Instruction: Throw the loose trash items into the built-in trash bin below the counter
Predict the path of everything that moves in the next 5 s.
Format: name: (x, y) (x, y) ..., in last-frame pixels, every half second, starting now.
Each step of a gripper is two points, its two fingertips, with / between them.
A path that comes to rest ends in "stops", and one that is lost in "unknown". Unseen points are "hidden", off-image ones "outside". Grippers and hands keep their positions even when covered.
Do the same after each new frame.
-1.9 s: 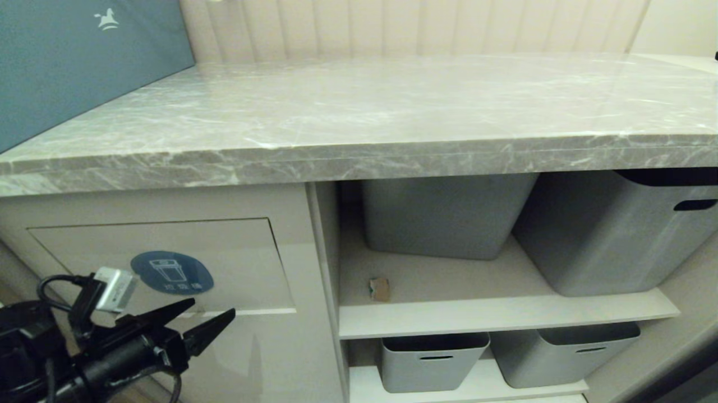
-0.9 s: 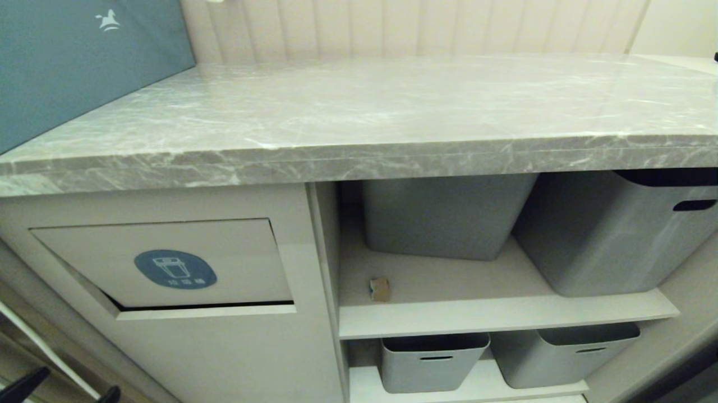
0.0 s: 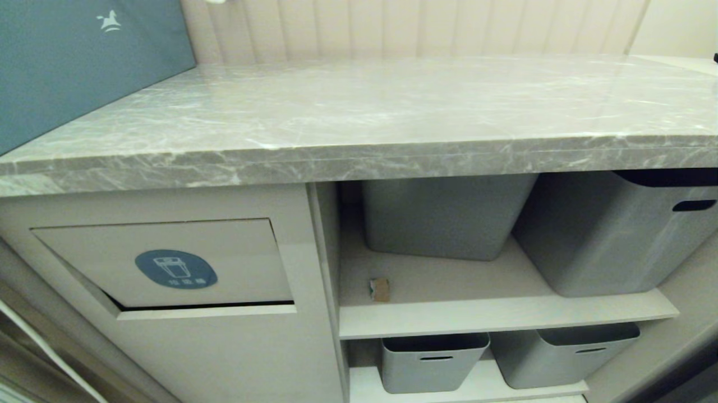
brown and teal wrapper: (379, 289) (381, 290) (347, 290) (330, 291) (317, 291) (304, 292) stops
trash bin flap with blue sticker: (174, 264) (177, 264) (127, 264) (104, 264) (86, 264) (70, 264) stops
robot's left gripper: outside outside outside outside outside outside outside outside outside outside (226, 402)/outside

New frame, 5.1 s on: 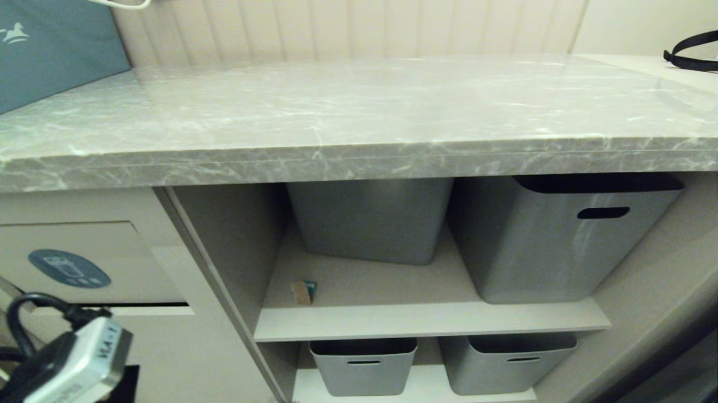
robot's left gripper: outside outside (298, 350)/(334, 392) (302, 327)/(350, 355) (314, 322)/(367, 323) (302, 309)/(352, 303) (288, 290)/(336, 285) (286, 291)/(332, 286) (289, 294)/(327, 290) (308, 294)/(309, 293) (310, 304)/(311, 304)

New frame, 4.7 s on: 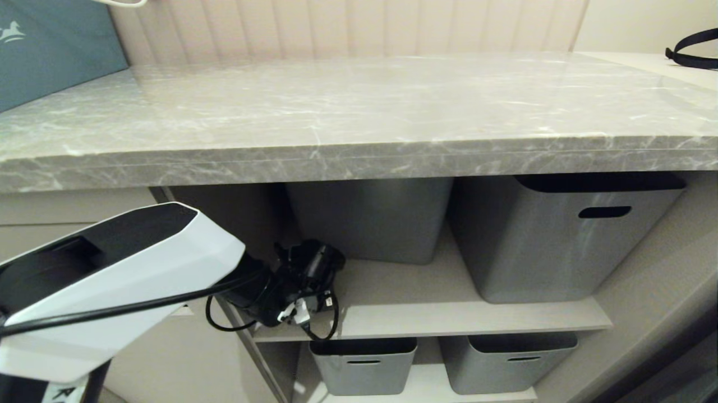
brown and teal wrapper: hidden hidden (294, 371) (220, 392) (95, 346) (62, 312) (50, 290) (68, 286) (86, 282) (99, 275) (105, 268)
trash bin flap with blue sticker: (70, 264) (70, 264) (70, 264) (70, 264) (70, 264) (70, 264) (71, 263) (73, 258) (76, 254) (80, 249) (83, 245)
robot's left gripper: (309, 297)/(310, 297) (305, 319)/(307, 318) (281, 367)/(282, 368) (217, 388)/(219, 388) (99, 345)/(100, 344) (43, 303)/(44, 302) (57, 299)/(58, 298) (84, 307)/(85, 306) (98, 297)/(99, 296) (99, 273)/(100, 272) (104, 270)/(105, 269)

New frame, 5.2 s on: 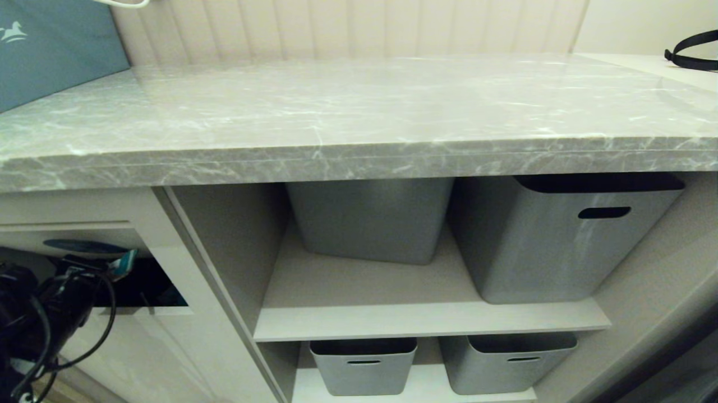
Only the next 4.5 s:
brown and teal wrapper: (107, 266) (136, 272) hidden hidden hidden hidden hidden hidden hidden hidden
trash bin flap with blue sticker: (83, 244) (83, 245) (85, 239) (76, 250) (64, 267) (71, 261) stops
robot's left gripper: (103, 266)/(104, 265) (105, 264)/(107, 260) (98, 276)/(111, 246) (59, 303)/(80, 257) (5, 314)/(18, 284) (22, 271)/(23, 270) (49, 394)/(51, 394) outside outside outside

